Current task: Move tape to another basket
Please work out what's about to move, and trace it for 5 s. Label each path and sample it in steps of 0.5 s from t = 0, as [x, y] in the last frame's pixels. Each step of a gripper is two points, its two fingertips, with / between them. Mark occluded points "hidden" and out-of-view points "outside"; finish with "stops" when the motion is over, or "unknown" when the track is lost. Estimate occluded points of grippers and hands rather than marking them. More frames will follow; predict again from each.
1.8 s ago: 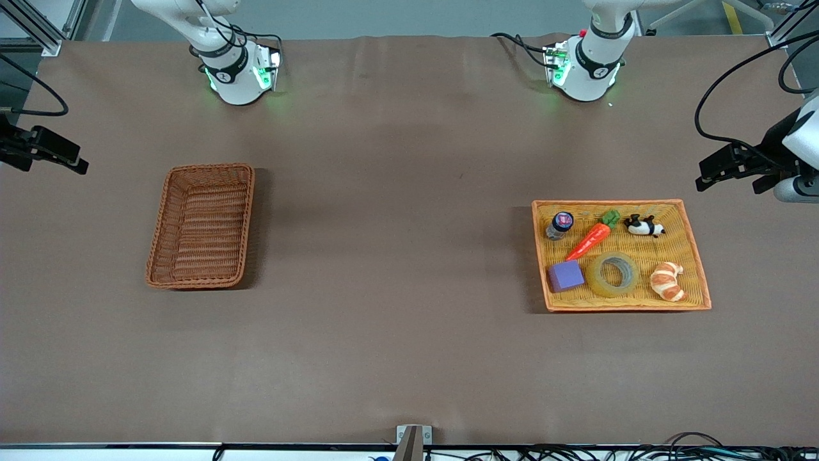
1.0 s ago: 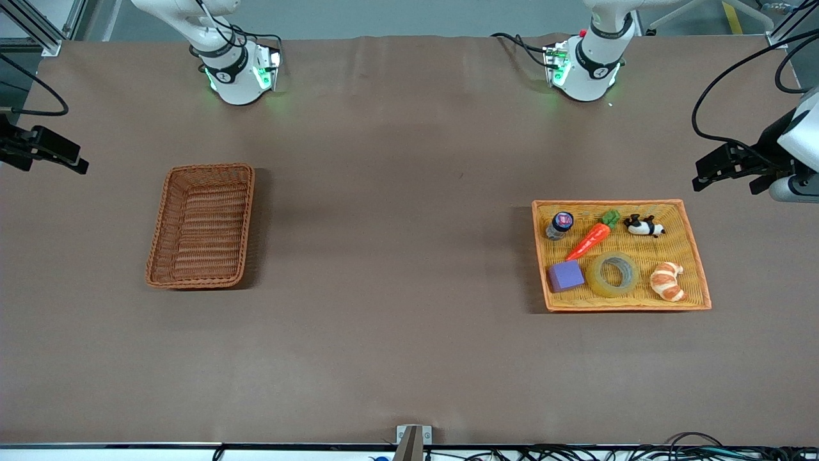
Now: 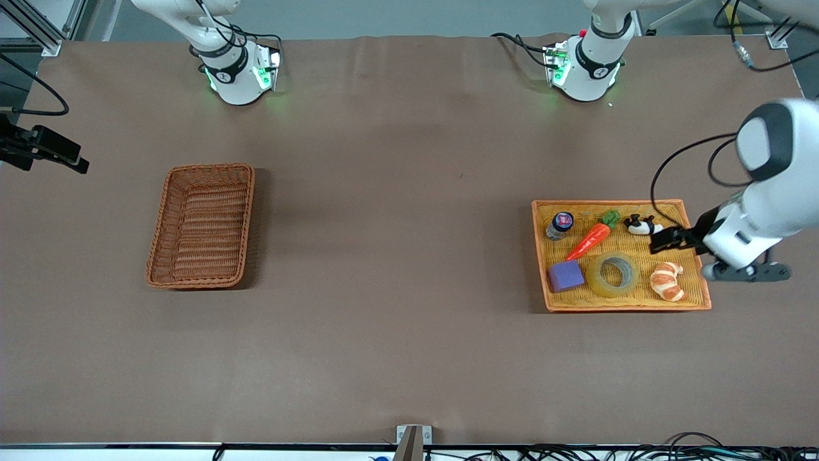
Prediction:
yellow tape roll: [612, 274] [612, 274] [612, 274] [612, 267] [612, 261] [603, 253] [498, 231] [410, 216] [381, 227] [373, 236] [372, 237]
robot's left gripper: [654, 250]/[695, 250] [620, 271]/[655, 271] [610, 270]/[641, 271] [619, 268]/[634, 269] [635, 272]/[643, 273] [625, 255]/[635, 256] [510, 237]/[519, 239] [422, 219]/[430, 222] [392, 225]/[399, 228] [381, 234]/[391, 238] [381, 238]/[415, 249]
robot's right gripper: [33, 166]/[85, 168] [33, 166]/[85, 168] [33, 166]/[85, 168] [33, 166]/[85, 168] [33, 166]/[85, 168] [33, 166]/[85, 168] [33, 166]/[85, 168] [31, 167]/[83, 170] [30, 177]/[82, 179] [82, 209]/[130, 209] [171, 220]/[215, 215]

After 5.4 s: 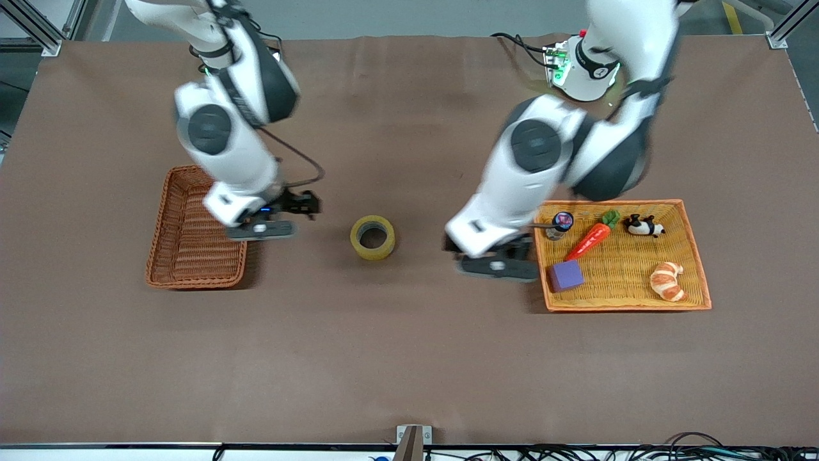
yellow tape roll: [372, 237] [372, 237] [372, 237] [372, 238] [369, 241] [323, 243] [249, 239] [201, 232] [208, 226] stops
robot's left gripper: [457, 256]/[501, 261] [574, 243]/[625, 244] [664, 194]/[718, 196] [700, 170]/[757, 173] [690, 174]/[745, 177] [688, 177]/[742, 180] [692, 179]/[746, 182] [693, 181]/[747, 184] [696, 191]/[750, 194] [701, 193]/[757, 195] [678, 187]/[735, 190]
robot's right gripper: [270, 219]/[310, 216] [337, 223]/[372, 220] [342, 232]/[375, 229] [342, 239]/[373, 237] [353, 243]/[360, 242] [310, 244]/[319, 245] [208, 242]/[217, 242] [176, 238]/[184, 237] [186, 233]/[193, 231] [179, 236]/[208, 229] [106, 198]/[151, 194]

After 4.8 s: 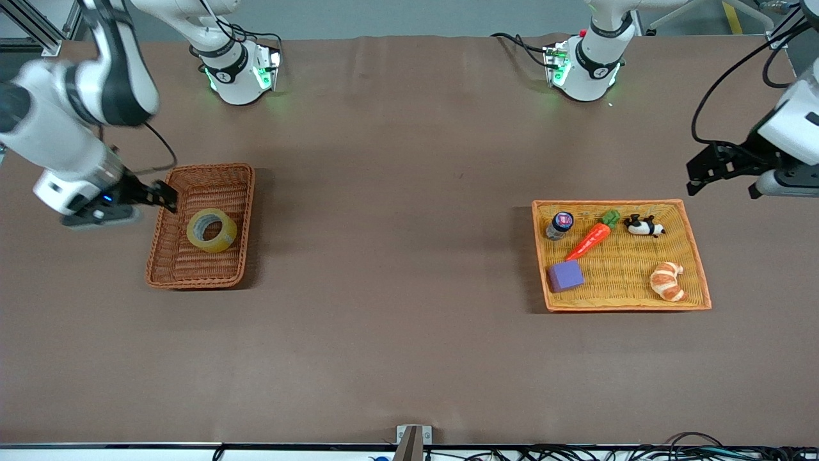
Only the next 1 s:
robot's right gripper: [134, 217]/[174, 211] [60, 178]/[112, 176] [2, 140]/[60, 145]

